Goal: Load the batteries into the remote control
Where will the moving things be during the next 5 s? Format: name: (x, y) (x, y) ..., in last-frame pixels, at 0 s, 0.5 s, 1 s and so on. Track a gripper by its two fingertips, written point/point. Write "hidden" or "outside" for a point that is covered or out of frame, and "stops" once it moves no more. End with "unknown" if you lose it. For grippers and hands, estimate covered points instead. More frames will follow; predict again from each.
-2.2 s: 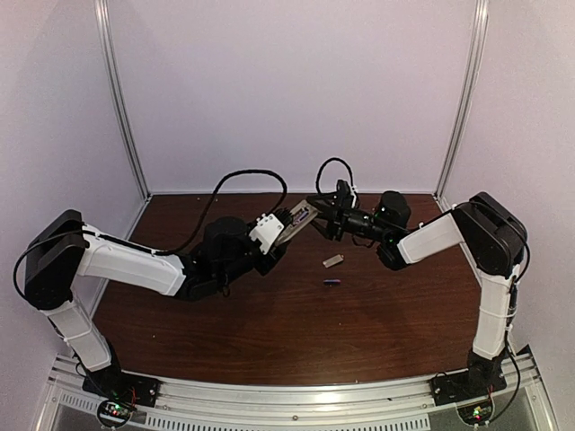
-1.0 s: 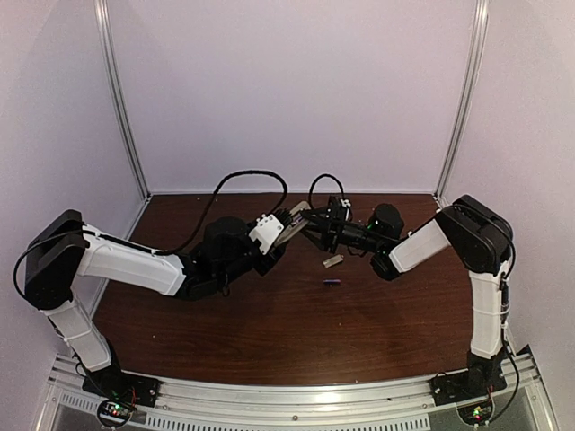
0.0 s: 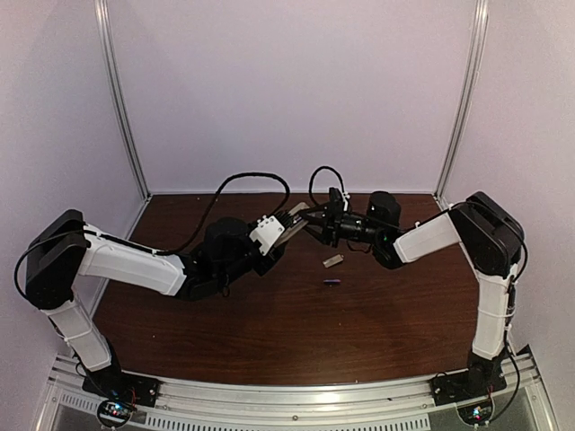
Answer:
white remote control: (290, 225) (289, 225) (288, 223) (289, 220) (287, 235) (278, 264) (267, 280) (265, 286) (266, 291) (267, 295) (274, 291)
purple battery: (296, 219) (295, 218) (294, 215) (296, 213) (293, 229) (283, 260) (272, 277) (271, 284) (272, 289) (274, 293) (282, 288)
robot's left gripper: (271, 227)/(285, 242) (270, 227)/(284, 242) (269, 224)/(283, 240) (270, 221)/(284, 237) (265, 231)/(278, 246) (256, 264)/(267, 280) (247, 277)/(257, 293) (245, 284)/(255, 301) (248, 286)/(256, 303) (249, 289)/(256, 307) (256, 286)/(261, 305)
robot's right gripper: (300, 213)/(300, 223) (298, 215)/(300, 222) (297, 215)/(301, 220) (306, 210)/(323, 225) (332, 218)/(354, 214) (342, 256)/(354, 240) (329, 274)/(333, 261) (331, 285)/(334, 273) (329, 280)/(330, 275) (329, 281)/(329, 278) (325, 268)/(325, 266)

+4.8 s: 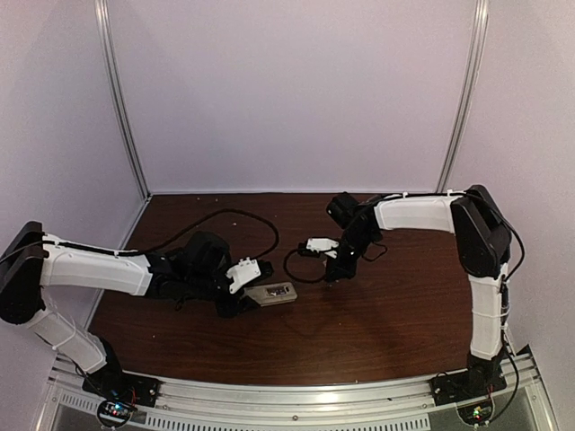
white remote control: (269, 295) (283, 285) (289, 283) (290, 283) (291, 283) (289, 284) (289, 283) (292, 272) (297, 266) stops
purple battery: (331, 279) (317, 269) (305, 257) (300, 266) (298, 276) (295, 279) (295, 278) (300, 267) (305, 263) stops
purple battery: (277, 292) (292, 283) (297, 281) (298, 281) (298, 281) (297, 282) (297, 280) (300, 272) (305, 267) stops
robot's left gripper: (252, 288)/(258, 306) (267, 276)/(271, 295) (271, 276)/(274, 295) (274, 272)/(277, 291) (273, 273)/(276, 293) (272, 275)/(275, 295) (272, 273)/(275, 293) (275, 262)/(276, 283) (283, 253)/(284, 276) stops
robot's right gripper: (328, 280)/(328, 278) (316, 265)/(316, 263) (302, 256)/(302, 253) (296, 269)/(295, 267) (296, 276)/(296, 273) (298, 283)/(295, 275) (302, 273)/(297, 248) (296, 236)/(301, 227) (301, 249)/(306, 246) (299, 262)/(304, 258) (296, 265)/(302, 263)

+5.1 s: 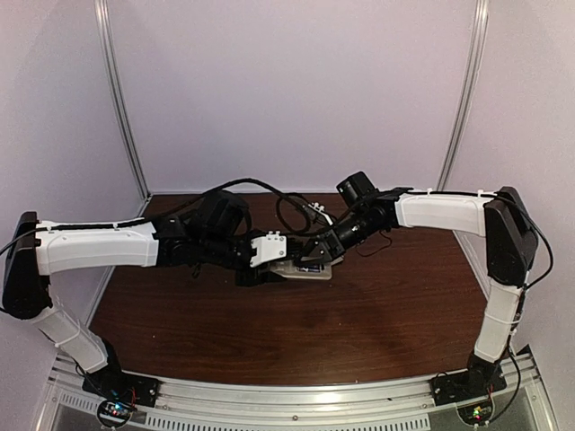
white remote control: (300, 268) (299, 265) (296, 262) (294, 256) (283, 266) (281, 267) (280, 266) (280, 264) (278, 265) (278, 263) (279, 269)
purple battery: (308, 266) (307, 262) (305, 260) (303, 252) (291, 262) (288, 262) (287, 260) (286, 259) (285, 260) (285, 257) (285, 263)
purple battery: (308, 269) (307, 265) (305, 262) (303, 253) (292, 265) (289, 265) (287, 264) (287, 263) (286, 264) (286, 261) (286, 267)
grey battery cover: (333, 261) (333, 261) (333, 261) (333, 261) (333, 261) (333, 261) (333, 261) (333, 261) (333, 261) (330, 261) (330, 229)
robot's left gripper: (285, 257)/(285, 280) (284, 253)/(285, 275) (281, 250)/(282, 273) (278, 242)/(281, 265) (267, 257)/(272, 278) (261, 260)/(267, 280) (261, 258)/(268, 278) (261, 257)/(269, 277) (260, 259)/(267, 279) (259, 256)/(267, 276) (261, 266)/(269, 284)
robot's right gripper: (296, 263)/(302, 262) (297, 260)/(303, 260) (299, 257)/(302, 259) (304, 246)/(309, 252) (334, 226)/(350, 226) (344, 241)/(355, 242) (343, 251)/(351, 252) (339, 254)/(345, 255) (340, 256)/(342, 256) (339, 255)/(339, 255) (341, 219)/(341, 219)

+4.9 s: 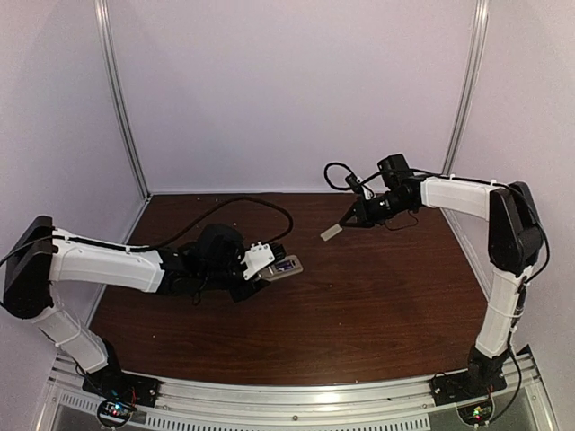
white remote control: (278, 269) (289, 262) (294, 248) (296, 241) (296, 241) (295, 241) (294, 240) (293, 238) (291, 232) (291, 229) (292, 222)
purple battery: (284, 264) (294, 256) (300, 241) (302, 236) (302, 235) hidden hidden hidden hidden hidden hidden
purple battery: (285, 268) (295, 260) (301, 244) (304, 238) (304, 237) (304, 236) hidden hidden hidden hidden hidden
grey battery cover: (332, 232) (319, 217) (306, 224) (303, 228) (300, 231) (300, 231) (300, 232) (299, 231) (297, 225) (297, 222) (298, 215)
robot's left gripper: (260, 265)/(268, 283) (272, 256)/(283, 272) (275, 244)/(287, 261) (276, 241)/(288, 257) (276, 240)/(288, 257) (275, 239)/(287, 256) (274, 239)/(287, 255) (273, 238)/(286, 254) (272, 233)/(285, 249) (272, 229)/(285, 246) (271, 222)/(284, 239)
robot's right gripper: (341, 224)/(341, 224) (329, 209)/(329, 209) (316, 213)/(316, 213) (312, 217)/(312, 217) (310, 221)/(310, 221) (311, 221)/(311, 221) (311, 222)/(311, 222) (308, 223)/(309, 223) (306, 221)/(312, 220) (305, 216)/(327, 213) (306, 202)/(317, 215)

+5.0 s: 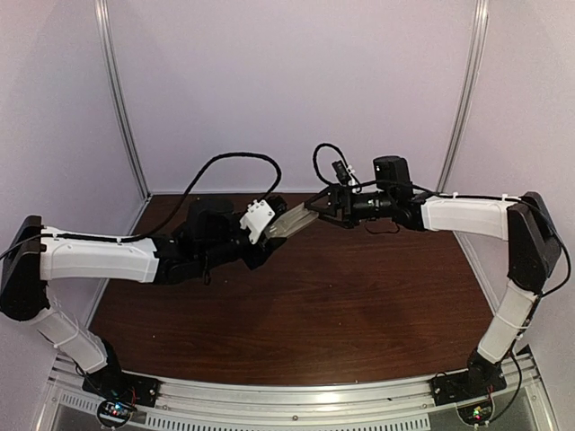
white remote control: (292, 222) (293, 220) (293, 220) (292, 221) (289, 223) (292, 237) (293, 273) (311, 253) (314, 258) stops
grey battery cover: (298, 215) (300, 213) (300, 213) (299, 214) (297, 217) (299, 232) (298, 268) (318, 248) (321, 254) hidden hidden
robot's left gripper: (271, 223)/(284, 239) (272, 221)/(285, 238) (272, 220)/(285, 237) (272, 220)/(285, 237) (270, 222)/(283, 240) (272, 232)/(285, 249) (276, 271)/(287, 285) (294, 253)/(303, 262) (298, 259)/(305, 263) stops
robot's right gripper: (305, 204)/(318, 215) (310, 181)/(309, 199) (307, 195)/(310, 212) (306, 203)/(308, 217) (303, 210)/(307, 219) (325, 200)/(340, 211) (348, 208)/(372, 205) (354, 246)/(365, 207) (327, 269)/(323, 229) (317, 269)/(315, 251) (316, 262)/(315, 248)

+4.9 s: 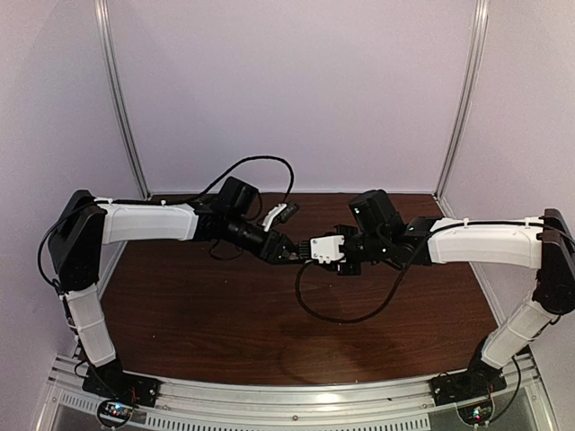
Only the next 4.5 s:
white remote control: (315, 257) (314, 255) (309, 251) (302, 242) (296, 238) (301, 249) (308, 263) (313, 269) stops
robot's left gripper: (297, 259)/(304, 262) (294, 254)/(301, 257) (267, 216)/(284, 225) (204, 192)/(231, 202) (187, 204)/(218, 213) (205, 206)/(235, 216) (207, 206)/(237, 216) (207, 206)/(236, 215) (205, 206)/(235, 215) (200, 201)/(231, 211)
robot's right gripper: (316, 263)/(315, 248) (313, 259)/(313, 249) (312, 258)/(312, 248) (304, 235)/(306, 228) (296, 235)/(299, 236) (303, 247)/(307, 250) (309, 264)/(314, 267) (311, 266)/(319, 270) (311, 263)/(331, 272) (329, 241)/(358, 239)

